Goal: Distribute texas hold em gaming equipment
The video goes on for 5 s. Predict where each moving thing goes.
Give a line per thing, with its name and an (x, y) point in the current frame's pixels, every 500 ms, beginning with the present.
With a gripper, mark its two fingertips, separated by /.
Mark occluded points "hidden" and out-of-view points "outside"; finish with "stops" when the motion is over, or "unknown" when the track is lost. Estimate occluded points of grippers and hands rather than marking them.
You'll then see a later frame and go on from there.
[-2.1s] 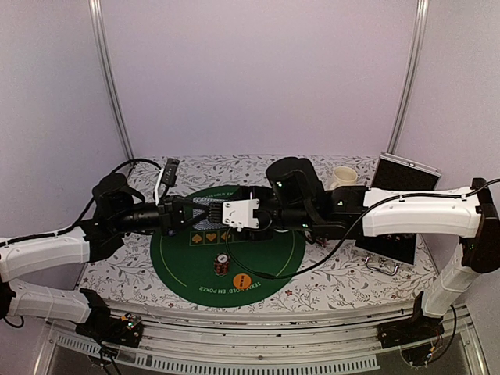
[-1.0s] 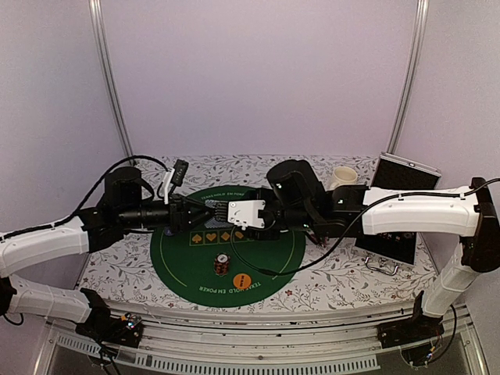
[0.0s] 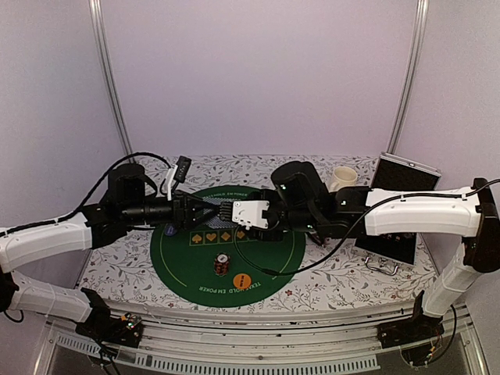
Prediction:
deck of blue-backed playing cards: (226, 213) (228, 212) (235, 205) (259, 195) (266, 201) (273, 207) (273, 206) (275, 204) (289, 193) (302, 184) (300, 189)
blue-backed playing card: (220, 213) (216, 270) (216, 332) (216, 332) (216, 332) (217, 332) (219, 336) (233, 320) (253, 281) (265, 253) (261, 255)
blue-backed playing card: hidden (228, 211) (235, 204) (259, 194) (266, 201) (273, 206) (273, 205) (275, 203) (289, 192) (302, 183) (300, 188)
robot's left gripper: (209, 203)/(219, 209) (209, 201)/(218, 209) (200, 205)/(210, 215) (210, 270)/(217, 278) (201, 311)/(210, 322) (207, 321)/(212, 328) (214, 329)/(214, 329) (226, 315)/(226, 315) (246, 253)/(246, 253) (257, 245)/(262, 247) (248, 211)/(262, 220)
robot's right gripper: (238, 227)/(240, 206) (238, 225)/(240, 204) (243, 219)/(247, 198) (273, 216)/(279, 198) (281, 224)/(287, 206) (284, 225)/(290, 207) (284, 224)/(291, 206) (285, 223)/(292, 205) (303, 204)/(313, 189) (310, 203)/(319, 188) (309, 208)/(318, 193)

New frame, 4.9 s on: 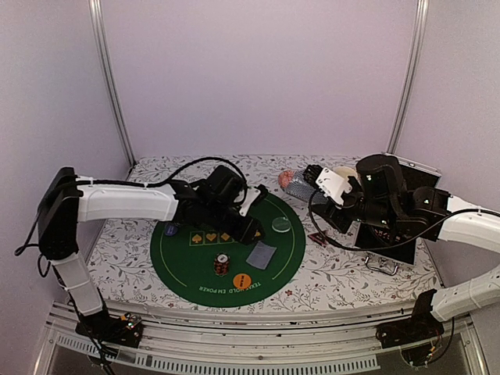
deck of blue-backed playing cards: (302, 186) (295, 199) (296, 199) (303, 198) (303, 198) (303, 198) (302, 199) (281, 217) (268, 224) stops
blue-backed playing card: (261, 255) (261, 255) (261, 256) (261, 256) (266, 264) (271, 272) stops
blue-backed playing card: (302, 185) (295, 198) (296, 198) (303, 197) (303, 197) (303, 197) (302, 198) (281, 216) (268, 223) stops
robot's left gripper: (251, 228)/(263, 236) (241, 194)/(259, 206) (253, 236)/(265, 243) (256, 243)/(263, 246) (267, 255)/(267, 255) (273, 262)/(275, 264) (266, 211)/(276, 221) (246, 193)/(260, 202) (252, 204)/(269, 214) (249, 202)/(268, 214) (244, 200)/(264, 213)
robot's right gripper: (310, 207)/(319, 192) (303, 217)/(311, 201) (307, 216)/(315, 199) (311, 216)/(319, 200) (311, 216)/(319, 200) (311, 216)/(319, 200) (310, 218)/(318, 202) (287, 236)/(292, 219) (275, 238)/(280, 221) stops

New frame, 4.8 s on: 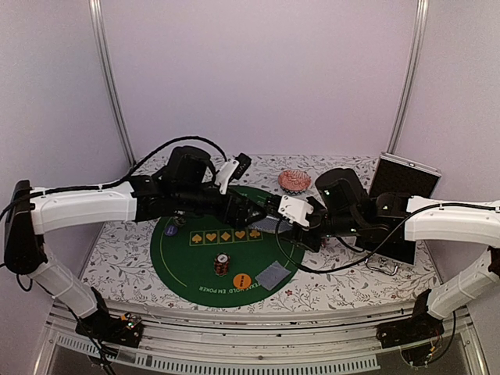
deck of blue-backed playing cards: (267, 224) (267, 224) (267, 224) (267, 223) (267, 222) (267, 222) (267, 222) (268, 222) (279, 213) (297, 194) (307, 190)
blue-backed playing card: (267, 222) (267, 222) (267, 221) (266, 219) (265, 215) (265, 214) (265, 214) (264, 210) (255, 193) (239, 201) (256, 246)
blue-backed playing card: hidden hidden hidden hidden hidden hidden hidden hidden (282, 209) (297, 192) (307, 189)
robot's left gripper: (245, 201)/(265, 213) (247, 201)/(264, 214) (251, 205)/(267, 216) (246, 202)/(263, 214) (244, 199)/(256, 207) (246, 200)/(251, 204) (252, 208)/(253, 208) (251, 207)/(251, 207) (243, 195)/(243, 195) (223, 213)/(223, 213) (243, 247)/(243, 247)
robot's right gripper: (276, 238)/(280, 221) (275, 237)/(280, 220) (276, 237)/(280, 220) (276, 237)/(280, 219) (276, 236)/(281, 219) (276, 236)/(281, 219) (276, 236)/(281, 219) (277, 235)/(282, 218) (286, 228)/(291, 212) (304, 209)/(313, 195) (313, 209)/(322, 196)

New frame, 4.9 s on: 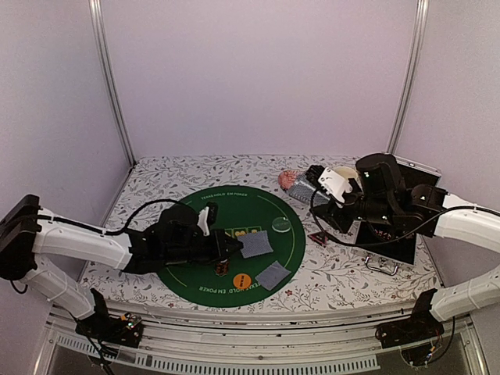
deck of blue-backed playing cards: (306, 190) (313, 192) (320, 195) (320, 198) (317, 201) (301, 208) (283, 216) (280, 216) stops
blue-backed playing card: (255, 244) (262, 254) (269, 263) (271, 267) stops
blue-backed playing card: (306, 188) (313, 191) (320, 193) (320, 196) (317, 200) (301, 206) (283, 212) (279, 213) stops
robot's left gripper: (242, 245)/(242, 245) (257, 256)/(257, 256) (261, 260)/(264, 258) (254, 267)/(264, 261) (254, 247)/(274, 242) (261, 204)/(283, 211) (251, 203)/(276, 212) (247, 204)/(269, 212) (250, 200)/(270, 209) (251, 190)/(259, 196) (262, 197)/(267, 202)
robot's right gripper: (311, 210)/(320, 196) (318, 217)/(326, 204) (324, 217)/(333, 203) (325, 218)/(334, 205) (324, 222)/(332, 208) (301, 239)/(305, 222) (287, 237)/(290, 220) stops

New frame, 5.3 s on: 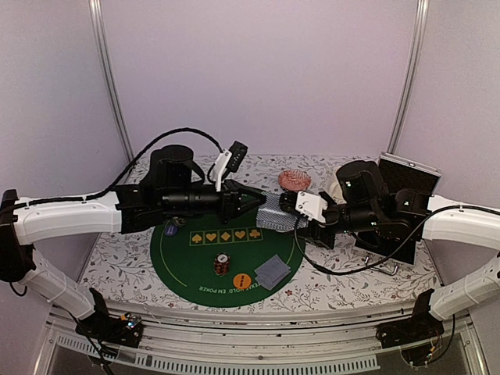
deck of blue-backed playing cards: (277, 215) (277, 215) (280, 212) (283, 210) (286, 209) (286, 209) (285, 210) (281, 211) (280, 211) stops
blue-backed playing card: (277, 211) (276, 209) (257, 195) (230, 191) (177, 234) (167, 248) stops
robot's left gripper: (265, 199)/(265, 199) (264, 197)/(264, 197) (257, 195)/(257, 195) (207, 173)/(207, 173) (163, 237)/(163, 236) (154, 249)/(154, 249) (141, 244)/(152, 234) (186, 177)/(205, 177) (253, 194)/(269, 207) stops

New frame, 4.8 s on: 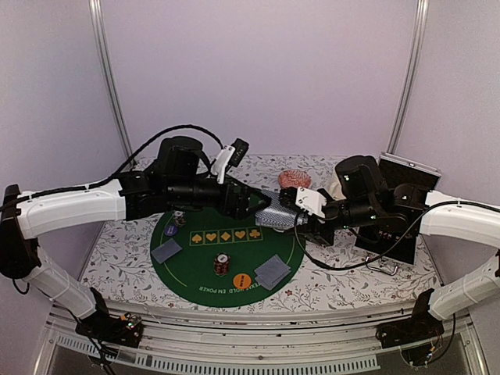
blue-backed playing card: (276, 209) (275, 209) (275, 207) (274, 205) (269, 205) (230, 220) (191, 235) (164, 247) (166, 250) stops
robot's left gripper: (251, 191)/(270, 202) (248, 189)/(262, 200) (258, 200)/(263, 204) (261, 203)/(262, 203) (258, 196)/(258, 196) (192, 185)/(192, 185) (155, 243)/(155, 242) (153, 248)/(153, 248) (152, 257)/(155, 251) (140, 258)/(149, 240) (144, 198)/(160, 187)

